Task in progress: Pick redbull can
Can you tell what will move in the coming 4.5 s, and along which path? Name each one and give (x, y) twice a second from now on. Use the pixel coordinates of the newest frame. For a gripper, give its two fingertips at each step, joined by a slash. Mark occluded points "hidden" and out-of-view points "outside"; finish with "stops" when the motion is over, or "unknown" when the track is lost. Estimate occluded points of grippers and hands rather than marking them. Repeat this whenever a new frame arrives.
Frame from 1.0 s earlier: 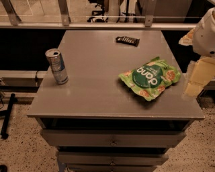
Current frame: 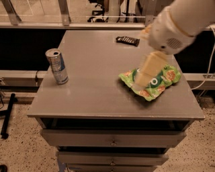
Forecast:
silver and blue Red Bull can: (57, 67) (57, 67) (57, 67) (57, 67) (57, 67) (57, 67) (54, 68) (53, 66) (57, 59) (66, 41)
robot gripper: (136, 88)/(140, 35) (109, 77)/(116, 27) (98, 74)/(108, 24) (77, 77)/(90, 31) (56, 81)/(71, 39) (46, 84)/(61, 44) (37, 84)/(52, 52) (40, 75)/(50, 56) (47, 63)/(56, 50) (55, 44)/(66, 32)

